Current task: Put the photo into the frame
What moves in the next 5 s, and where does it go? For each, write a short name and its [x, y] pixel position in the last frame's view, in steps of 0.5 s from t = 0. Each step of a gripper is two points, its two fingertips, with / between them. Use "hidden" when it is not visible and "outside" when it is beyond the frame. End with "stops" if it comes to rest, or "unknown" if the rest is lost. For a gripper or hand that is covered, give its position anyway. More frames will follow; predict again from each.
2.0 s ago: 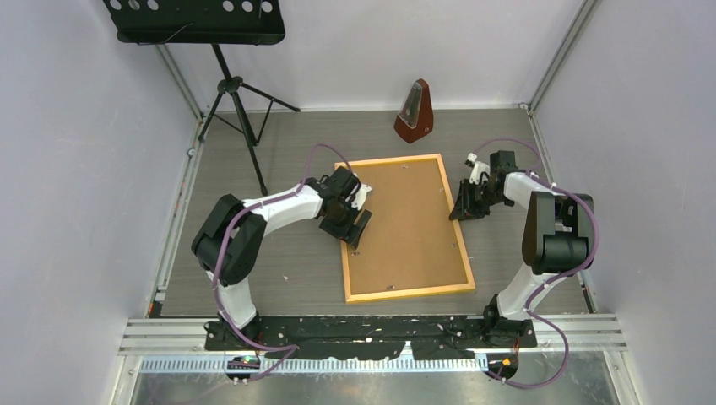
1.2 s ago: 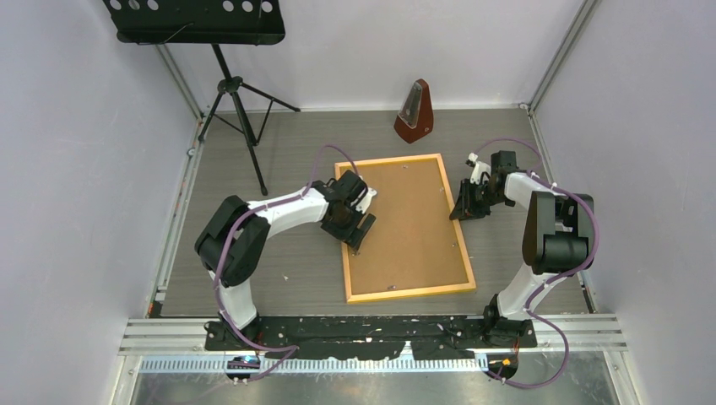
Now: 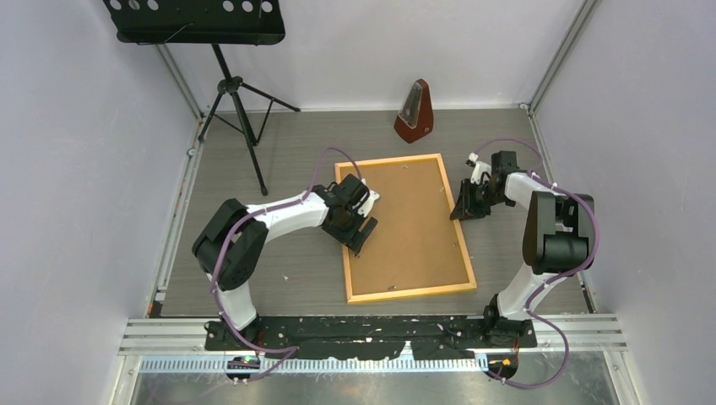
robot's left gripper: [341, 239]/[359, 252] [341, 240]/[358, 252] [343, 242]/[360, 256] [343, 244]/[358, 256] [344, 247]/[359, 260] [344, 253]/[359, 268] [346, 256]/[356, 263] [344, 253]/[359, 265] [345, 254]/[358, 266] [345, 250]/[356, 261] [343, 241]/[353, 252]

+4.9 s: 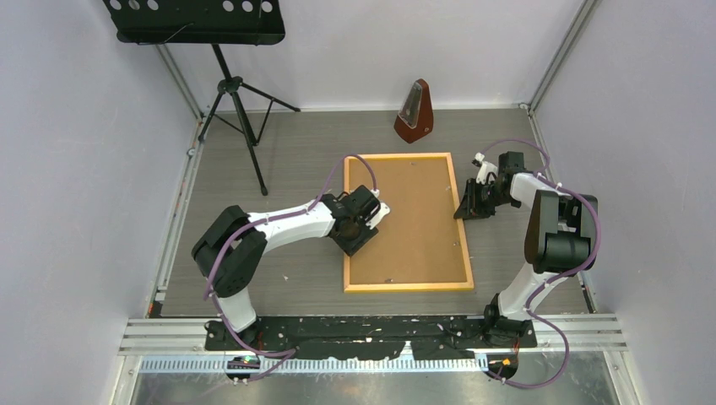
yellow wooden picture frame with photo: [403, 222] [403, 222] [403, 222] [403, 222] [403, 222] [403, 222] [401, 224] [399, 229] [396, 234] [386, 234] [380, 236]
robot's left gripper: [344, 242]/[352, 251] [342, 230]/[359, 246] [342, 238]/[357, 250] [344, 240]/[352, 247] [344, 239]/[352, 246] [339, 233]/[356, 249] [325, 216]/[345, 228] [315, 200]/[336, 211] [316, 191]/[339, 202] [315, 183]/[338, 194] [312, 190]/[335, 199]
robot's right gripper: [456, 217]/[460, 218] [455, 217]/[460, 218] [455, 217]/[460, 218] [455, 217]/[460, 218] [455, 217]/[460, 218] [455, 217]/[459, 218] [458, 215]/[463, 215] [459, 207]/[463, 205] [441, 210]/[443, 206] [416, 195]/[417, 191] [405, 193]/[405, 188]

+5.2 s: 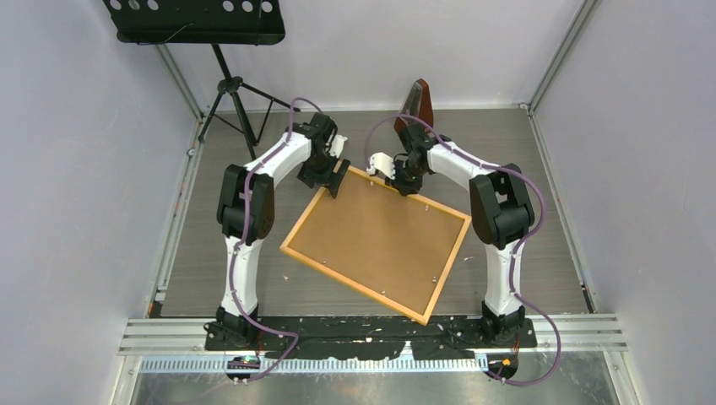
robot's left gripper: [314, 188]/[335, 195] [316, 189]/[333, 195] [315, 192]/[331, 198] [316, 191]/[329, 196] [316, 191]/[330, 195] [314, 193]/[330, 197] [319, 194]/[328, 196] [318, 193]/[324, 194] [318, 195]/[322, 196] [311, 197]/[327, 200] [312, 207]/[323, 208]

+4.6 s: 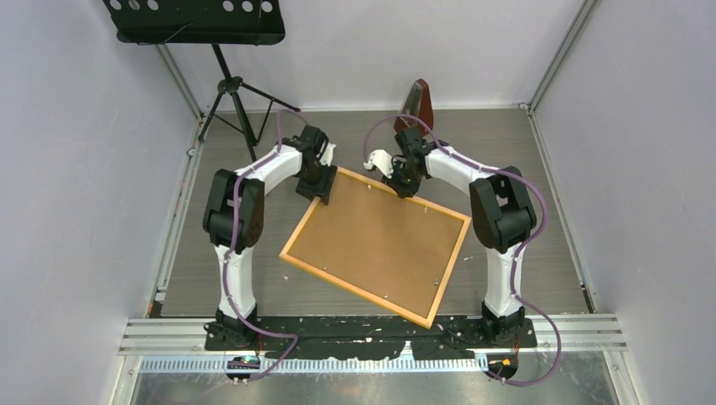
yellow wooden picture frame with photo: [378, 241] [381, 229] [384, 228] [390, 227] [393, 226] [393, 226] [393, 226] [393, 226] [394, 224] stops
robot's left gripper: [313, 199]/[327, 202] [312, 210]/[316, 210] [314, 210]/[315, 210] [320, 211]/[320, 211] [322, 212]/[322, 212] [322, 212]/[322, 212] [322, 212]/[323, 212] stops
robot's right gripper: [402, 195]/[403, 191] [394, 182]/[395, 178] [394, 179]/[405, 162] [445, 193]/[468, 182] [455, 234]/[476, 224] [456, 246]/[474, 234] [457, 249]/[470, 241] [461, 248]/[470, 242] [463, 244]/[471, 239] [459, 226]/[473, 218] [446, 241]/[457, 225]

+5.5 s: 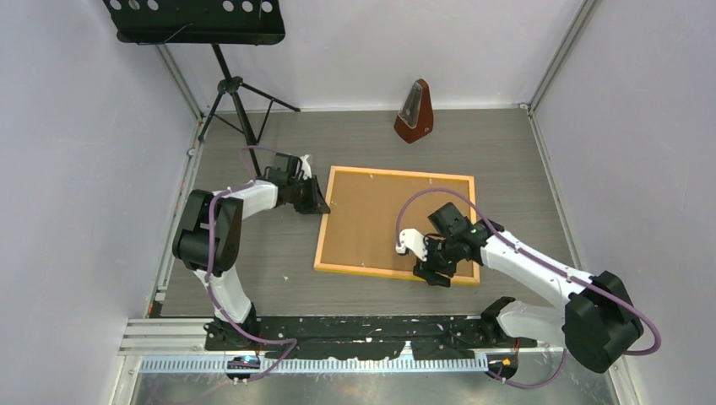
yellow wooden picture frame with photo: [399, 224] [402, 225] [402, 225] [402, 225] [402, 225] [402, 223] [402, 219] [400, 213] [397, 211] [397, 208] [395, 201]
robot's left gripper: [327, 212]/[329, 211] [325, 215]/[333, 212] [322, 216]/[332, 212] [320, 216]/[330, 212] [318, 216]/[329, 213] [311, 204]/[322, 205] [318, 209]/[333, 239] [339, 226]/[345, 262] [345, 225]/[348, 254] [348, 235]/[349, 239] [348, 229]/[348, 234]
robot's right gripper: [430, 283]/[432, 263] [419, 286]/[419, 268] [416, 284]/[415, 272] [415, 284]/[415, 272] [415, 278]/[415, 273] [416, 276]/[416, 270] [412, 267]/[412, 262] [407, 255]/[408, 250] [407, 253]/[408, 248] [408, 249]/[409, 244] [409, 234]/[416, 210]

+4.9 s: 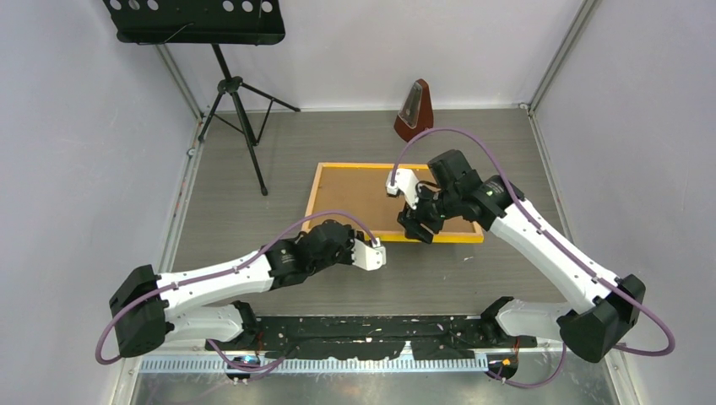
yellow wooden picture frame with photo: [395, 202] [392, 197] [382, 195] [379, 194] [385, 192] [390, 190] [394, 188] [407, 175] [415, 172] [416, 177] [398, 209]
robot's left gripper: [348, 230]/[348, 235] [352, 219]/[353, 225] [350, 212]/[351, 217] [346, 212]/[347, 218] [343, 209]/[344, 215] [329, 174]/[341, 211] [289, 135]/[320, 165] [297, 156]/[325, 184] [303, 168]/[329, 195] [308, 175]/[333, 200] [317, 194]/[341, 214]
robot's right gripper: [407, 236]/[413, 216] [422, 235]/[433, 202] [432, 225]/[442, 190] [430, 219]/[438, 184] [424, 206]/[426, 192] [422, 195]/[423, 185] [419, 188]/[422, 179] [430, 168]/[436, 164] [439, 160]/[445, 158] [449, 162]/[454, 162] [439, 209]/[443, 211]

